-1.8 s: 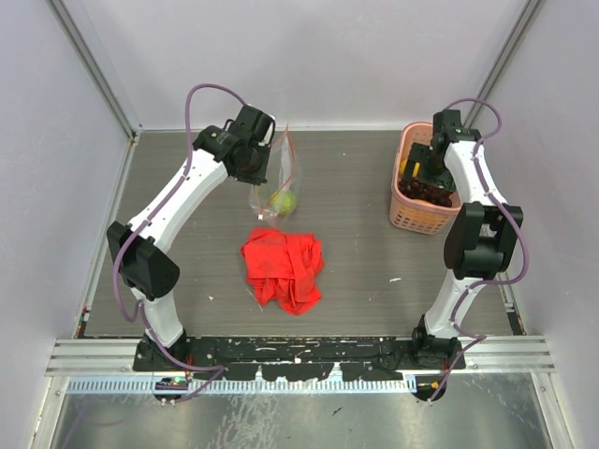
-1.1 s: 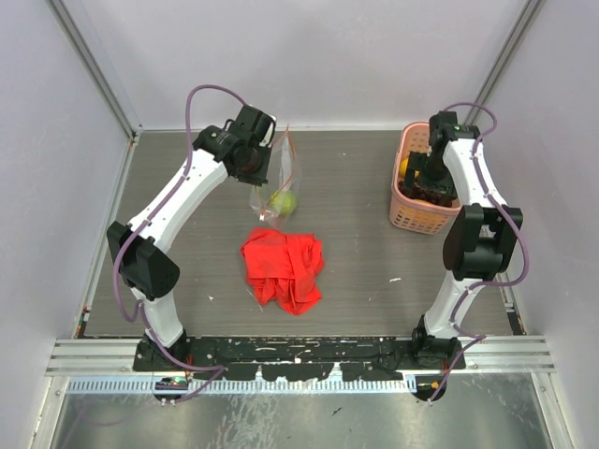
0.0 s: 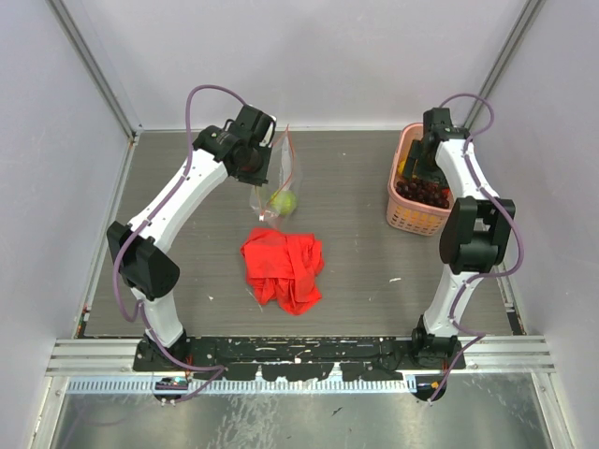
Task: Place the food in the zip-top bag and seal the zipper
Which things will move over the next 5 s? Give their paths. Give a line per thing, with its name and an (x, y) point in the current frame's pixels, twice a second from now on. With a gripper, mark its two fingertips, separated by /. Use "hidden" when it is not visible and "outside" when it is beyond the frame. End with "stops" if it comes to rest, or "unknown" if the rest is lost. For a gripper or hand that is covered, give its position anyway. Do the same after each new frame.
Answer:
pink plastic basket: (427, 180) (427, 180) (430, 177) (437, 172) (441, 170) (442, 170) (442, 169) (443, 167) (438, 174) (432, 180) (428, 185)
watermelon slice: (443, 185) (441, 183) hidden (456, 158) (456, 158) (453, 160) (446, 165) (446, 163) hidden hidden hidden
yellow lemon: (412, 168) (413, 168) (414, 167) (419, 162) (422, 159) (422, 159) (422, 158) (422, 157) (418, 163) (413, 168) (409, 173)
dark grape bunch: (422, 192) (422, 192) (424, 190) (431, 186) (436, 183) (436, 183) (437, 182) (437, 180) (432, 187) (427, 193) (422, 199)
orange-yellow fruit: (415, 212) (415, 212) (419, 210) (428, 206) (434, 203) (434, 203) (435, 202) (437, 200) (433, 206) (428, 212) (424, 217)
robot's right gripper: (412, 182)/(438, 189) (435, 157)/(460, 169) (434, 159)/(458, 173) (432, 161)/(456, 175) (433, 167)/(445, 172) (432, 145)/(452, 152) (440, 136)/(466, 146) (432, 144)/(460, 151) (421, 151)/(448, 158) (414, 170)/(440, 178) (404, 196)/(431, 207)

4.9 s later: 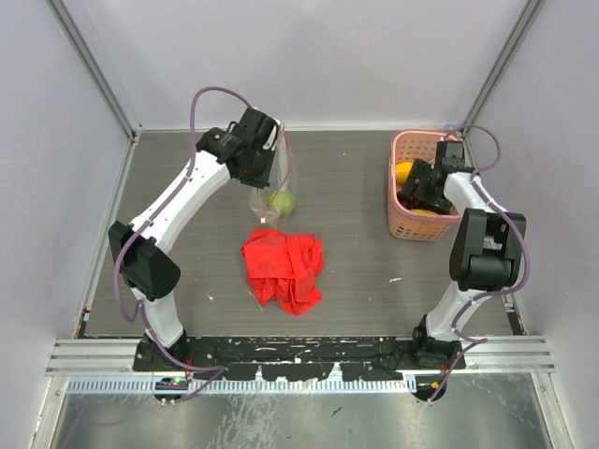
clear zip-top bag: (276, 182) (277, 183) (278, 183) (278, 183) (278, 183) (278, 184) (278, 185) (278, 185) (283, 188) (292, 194) (295, 195)
green round fruit: (282, 201) (282, 202) (283, 203) (284, 203) (284, 203) (283, 203) (282, 202) (280, 202) (283, 204) (290, 207) (293, 209)
watermelon slice: hidden hidden (433, 186) (432, 185) (431, 184) (432, 183) (435, 179) (440, 169) (418, 153) (372, 136) (345, 147)
robot's left gripper: (262, 186)/(263, 186) (262, 185)/(263, 186) (262, 185)/(263, 186) (262, 186)/(263, 186) (262, 186)/(263, 186) (263, 186)/(264, 186) (263, 186)/(264, 186) (262, 184)/(263, 185) (269, 186)/(270, 187) (280, 190)/(281, 190) (289, 194)/(290, 194)
robot's right gripper: (404, 196)/(431, 206) (427, 166)/(457, 176) (428, 160)/(455, 171) (420, 165)/(447, 177) (413, 167)/(437, 174) (416, 171)/(440, 175) (420, 168)/(440, 171) (430, 147)/(452, 151) (421, 129)/(445, 131) (360, 130)/(380, 120) (331, 154)/(344, 134)

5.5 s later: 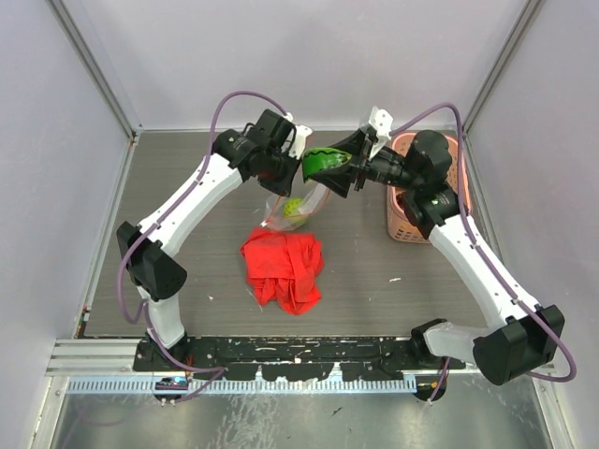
clear zip-top bag: (296, 196) (292, 199) (300, 201) (299, 203) (300, 203) (301, 203) (302, 202) (305, 198) (310, 187) stops
green round fruit: (296, 210) (294, 211) (298, 213) (297, 213) (293, 213) (292, 212) (292, 212) (298, 209) (311, 204) (317, 202) (310, 202)
watermelon slice: (325, 164) (319, 175) (317, 191) (314, 195) (306, 208) (302, 214) (302, 215) (307, 211) (316, 200) stops
robot's left gripper: (290, 194)/(291, 195) (288, 195)/(289, 195) (298, 198)/(299, 198) (301, 199)/(302, 200) (299, 197)/(300, 198) (297, 196)/(298, 196) (296, 195)/(297, 195) (295, 194)/(296, 194) (291, 185)/(292, 186) stops
robot's right gripper: (311, 174)/(320, 152) (306, 188)/(312, 166) (306, 200)/(313, 180) (307, 202)/(314, 182) (306, 201)/(315, 180) (308, 189)/(324, 168) (326, 188)/(348, 180) (330, 195)/(338, 194) (336, 156)/(336, 156) (333, 159)/(333, 159) (339, 161)/(339, 161)

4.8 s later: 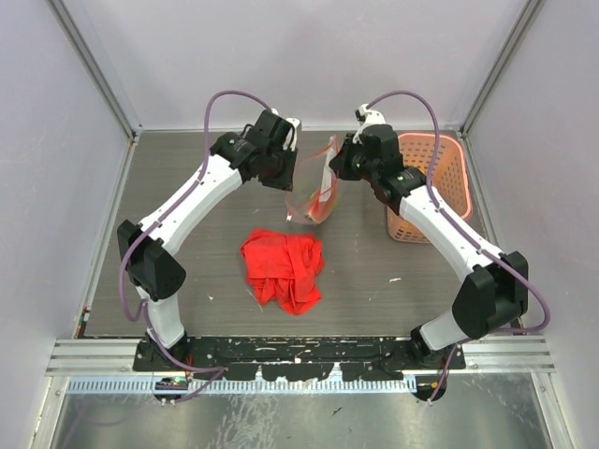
clear zip-top bag: (313, 183) (309, 182) (302, 186) (294, 190) (292, 193) (294, 193) stops
green round fruit: (317, 203) (302, 202) (283, 202) (274, 205) (272, 205) (273, 203) stops
watermelon slice: (321, 199) (313, 196) (303, 199) (294, 201) (294, 203) (297, 202) stops
robot's left gripper: (287, 187)/(291, 188) (283, 181)/(284, 181) (279, 176)/(280, 176) (278, 178)/(279, 178) (277, 180)/(278, 180) (275, 181)/(276, 181) (277, 184)/(278, 185) stops
robot's right gripper: (331, 164)/(331, 164) (347, 153)/(347, 153) (339, 175)/(342, 174) (328, 174)/(339, 173) (331, 179)/(333, 179) (327, 176)/(334, 176) (341, 163)/(366, 159) (403, 156)/(432, 155) (402, 175)/(430, 169) (400, 183)/(425, 172) (398, 188)/(421, 177)

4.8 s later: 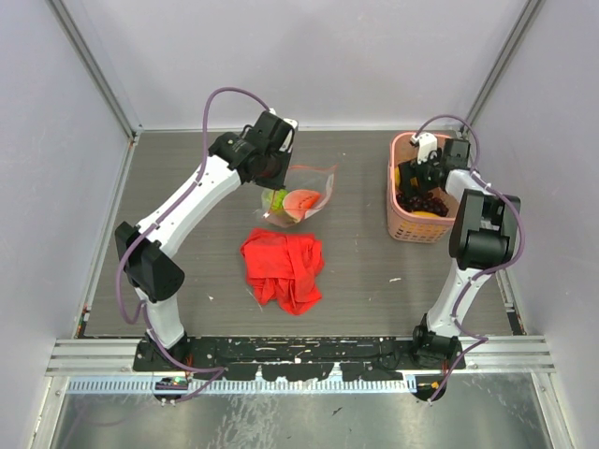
yellow lemon: (408, 175) (406, 170) (406, 170) (405, 168) (404, 166) (404, 165) stops
robot's right gripper: (399, 188)/(423, 178) (398, 187)/(415, 179) (403, 178)/(418, 170) (398, 177)/(419, 167) (397, 184)/(419, 173) (394, 183)/(415, 173) (393, 183)/(409, 175) (399, 171)/(410, 166) (392, 176)/(414, 166) (389, 182)/(410, 172) (387, 171)/(405, 163)

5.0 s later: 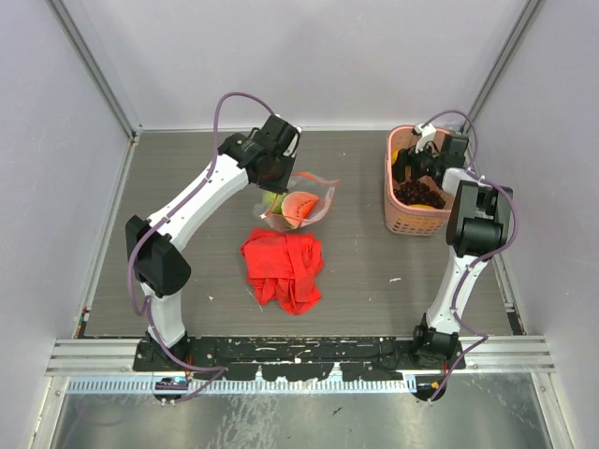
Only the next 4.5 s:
yellow lemon: (402, 162) (403, 161) (414, 149) (379, 160) (343, 172) (307, 185) (304, 186) (303, 186) (304, 188) (306, 191)
robot's right gripper: (387, 171)/(405, 163) (389, 168)/(404, 162) (402, 152)/(421, 146) (408, 153)/(430, 147) (349, 166)/(369, 150) (295, 198)/(311, 177) (293, 197)/(310, 179) (295, 197)/(320, 178) (300, 192)/(328, 174) (337, 173)/(369, 160)

